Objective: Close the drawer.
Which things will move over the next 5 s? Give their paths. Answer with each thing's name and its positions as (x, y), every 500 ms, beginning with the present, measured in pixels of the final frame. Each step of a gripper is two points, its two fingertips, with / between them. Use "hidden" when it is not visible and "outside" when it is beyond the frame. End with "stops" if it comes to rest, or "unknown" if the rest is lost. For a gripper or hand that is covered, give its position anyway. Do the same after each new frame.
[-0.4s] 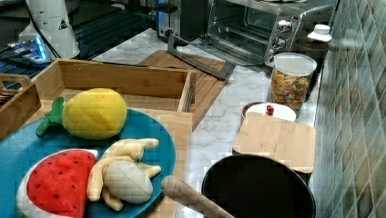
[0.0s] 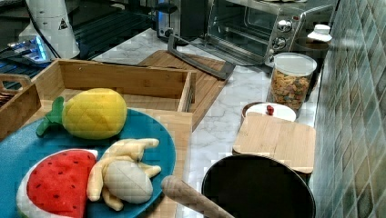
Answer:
wooden drawer: (113, 92) (113, 92) (113, 92) (113, 92) (113, 92) (113, 92) (113, 92) (113, 92) (110, 96) (106, 101) (100, 110)
black robot gripper: outside outside outside (170, 25)/(173, 25) (171, 32)/(175, 32) (167, 42)/(171, 42) (159, 54)/(163, 54) (152, 66)/(156, 66) (145, 71)/(149, 71) (138, 75)/(142, 76) (128, 87)/(133, 88)

